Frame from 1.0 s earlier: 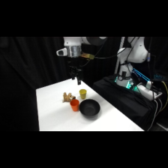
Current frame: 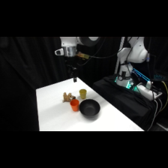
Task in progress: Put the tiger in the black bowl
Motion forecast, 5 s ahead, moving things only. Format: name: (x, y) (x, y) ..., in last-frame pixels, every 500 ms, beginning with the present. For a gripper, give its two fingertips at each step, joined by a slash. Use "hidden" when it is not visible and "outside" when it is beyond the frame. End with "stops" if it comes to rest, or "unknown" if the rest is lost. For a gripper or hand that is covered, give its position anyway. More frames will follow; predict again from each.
striped tiger plush toy: (69, 98) (69, 98) (69, 98) (69, 98) (69, 98) (69, 98) (68, 98) (68, 98) (67, 98) (67, 93) (69, 86)
black robot gripper: (75, 82)/(71, 77) (68, 83)/(66, 78) (65, 87)/(65, 82) (66, 91)/(66, 86) (68, 95)/(67, 90) (69, 98)/(68, 93) (70, 101)/(68, 96) (69, 102)/(68, 97) (68, 100)/(67, 97) (67, 95)/(67, 93) (70, 87)/(69, 85)

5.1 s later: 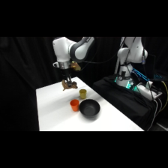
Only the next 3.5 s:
striped tiger plush toy: (69, 85) (79, 87) (86, 91) (88, 96) (88, 100) (88, 102) (88, 107) (88, 108)
black robot gripper: (70, 86)/(69, 85) (80, 88)/(79, 86) (87, 92)/(86, 90) (89, 97)/(88, 95) (89, 101)/(88, 99) (89, 103)/(88, 101) (90, 108)/(88, 106) (92, 111)/(86, 105)

